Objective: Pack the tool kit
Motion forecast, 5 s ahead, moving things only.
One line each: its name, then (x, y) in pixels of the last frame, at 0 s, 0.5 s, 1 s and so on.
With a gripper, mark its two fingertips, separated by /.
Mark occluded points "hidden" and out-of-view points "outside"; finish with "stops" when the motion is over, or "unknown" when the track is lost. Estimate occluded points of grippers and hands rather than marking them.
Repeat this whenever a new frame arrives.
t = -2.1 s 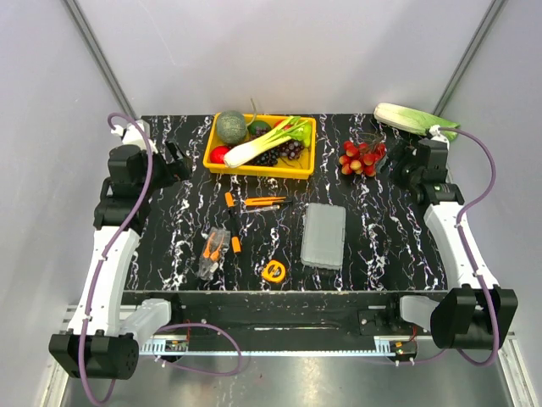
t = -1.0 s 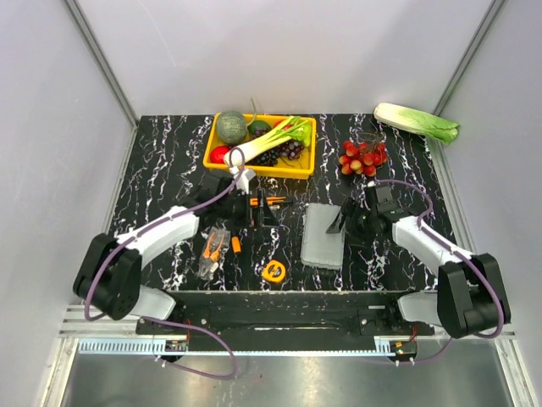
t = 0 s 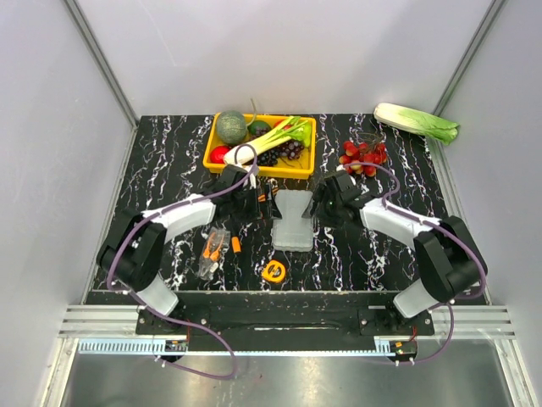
robot's left gripper: (259, 220)/(281, 217) (264, 222)/(284, 218) (266, 221)/(284, 217) (269, 222)/(287, 218) (270, 222)/(285, 218) (270, 222)/(284, 218) (270, 223)/(284, 218) (272, 222)/(285, 218) (273, 221)/(285, 217) (273, 220)/(285, 217) (268, 220)/(282, 218)
robot's right gripper: (304, 215)/(322, 223) (313, 217)/(321, 220) (312, 214)/(319, 216) (305, 216)/(313, 217) (304, 216)/(311, 218) (306, 215)/(309, 216) (308, 214)/(308, 214) (314, 213)/(314, 213) (343, 229)/(343, 229) (332, 212)/(345, 215) (308, 215)/(322, 217)

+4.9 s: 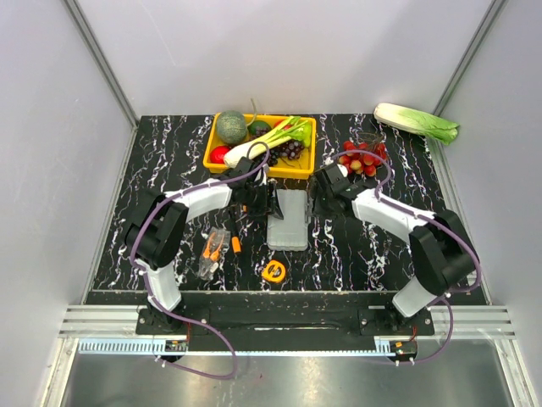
robot's left gripper: (269, 220)/(282, 218) (268, 220)/(281, 218) (267, 220)/(281, 218) (267, 220)/(281, 219) (267, 220)/(281, 219) (267, 220)/(281, 218) (267, 220)/(281, 218) (267, 219)/(281, 218) (267, 219)/(281, 217) (267, 218)/(282, 216) (267, 195)/(291, 196)
robot's right gripper: (309, 213)/(323, 216) (307, 215)/(315, 216) (307, 214)/(314, 216) (308, 216)/(317, 218) (310, 216)/(319, 218) (310, 215)/(316, 217) (310, 216)/(318, 218) (314, 218)/(322, 221) (317, 222)/(327, 225) (316, 222)/(317, 223) (320, 218)/(320, 218)

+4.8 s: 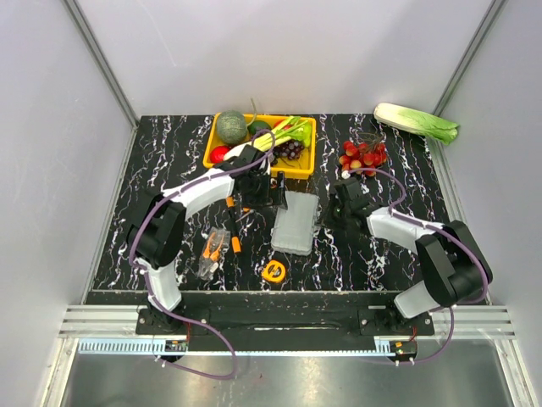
grey plastic tool case: (295, 223) (300, 222) (306, 221) (310, 221) (313, 222) (312, 225) (311, 227) (310, 229) (313, 230) (318, 231) (317, 229)
robot's left gripper: (263, 208)/(287, 207) (278, 197)/(302, 203) (289, 214)/(312, 222) (296, 218)/(319, 228) (296, 217)/(319, 225) (278, 208)/(301, 212) (277, 209)/(299, 212) (275, 214)/(296, 217) (277, 221)/(297, 219) (281, 223)/(300, 217) (240, 178)/(267, 175)
robot's right gripper: (319, 223)/(319, 223) (322, 210)/(322, 210) (325, 212)/(325, 212) (325, 212)/(325, 212) (331, 215)/(331, 215) (341, 231)/(341, 231) (351, 238)/(351, 238) (350, 223)/(370, 236) (348, 206)/(371, 219) (340, 227)/(355, 236) (335, 249)/(343, 253)

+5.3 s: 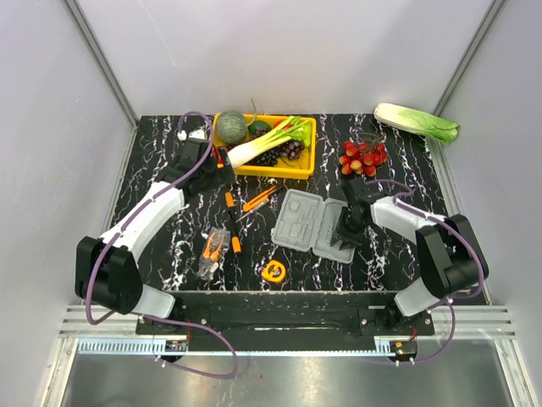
grey plastic tool case: (315, 226) (314, 211) stops
orange and black screwdriver: (232, 213) (232, 213) (233, 210) (237, 203) (240, 195) (257, 190) (276, 186) (286, 194) (303, 208) (308, 205) (305, 204)
robot's left gripper: (207, 185)/(233, 177) (208, 210)/(227, 203) (218, 203)/(233, 197) (225, 200)/(229, 199) (224, 180)/(229, 178) (262, 175)/(266, 175) (281, 169)/(284, 169) (267, 172)/(287, 171) (244, 190)/(266, 186) (249, 197)/(269, 193) (250, 198)/(270, 195)
robot's right gripper: (333, 244)/(340, 248) (336, 224)/(344, 227) (340, 209)/(350, 212) (336, 208)/(345, 211) (317, 199)/(335, 206) (281, 198)/(295, 199) (271, 195)/(277, 195) (282, 194)/(284, 194) (300, 200)/(304, 201) stops

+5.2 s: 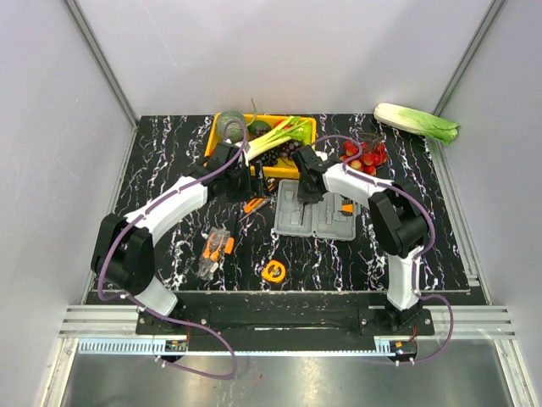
robot's left gripper: (250, 198)/(270, 195) (251, 201)/(271, 197) (258, 215)/(274, 211) (287, 178)/(300, 176) (296, 194)/(303, 193) (299, 193)/(302, 193) (299, 194)/(303, 194) (299, 194)/(302, 194) (291, 189)/(306, 188) (234, 178)/(255, 175) (228, 218)/(238, 217)
robot's right gripper: (303, 202)/(306, 202) (298, 201)/(305, 202) (299, 203)/(305, 204) (305, 213)/(309, 214) (301, 215)/(304, 215) (299, 216)/(301, 216) (300, 217)/(300, 217) (300, 219)/(300, 219) (301, 216)/(304, 217) (295, 207)/(306, 210) (289, 212)/(299, 215)

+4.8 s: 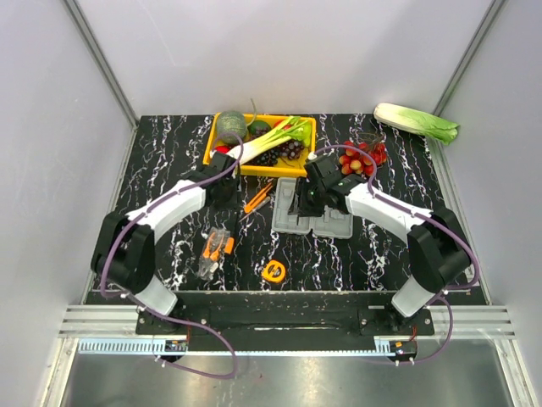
orange and black screwdriver: (233, 234) (233, 234) (237, 228) (248, 216) (258, 204) (277, 205) (299, 211) (309, 209) stops
robot's left gripper: (228, 209)/(240, 207) (231, 224)/(237, 223) (234, 222)/(234, 222) (236, 199)/(236, 199) (255, 184)/(255, 184) (252, 182)/(275, 176) (245, 195)/(269, 190) (243, 195)/(268, 191) (242, 196)/(268, 193) (278, 187)/(288, 185) (306, 205)/(313, 202)
robot's right gripper: (289, 212)/(299, 214) (290, 217)/(300, 219) (290, 216)/(299, 218) (274, 215)/(289, 218) (251, 210)/(265, 210) (266, 211)/(270, 212) (297, 219)/(302, 220) (305, 218)/(310, 219) (304, 216)/(317, 217) (310, 207)/(316, 208) (319, 187)/(323, 188)

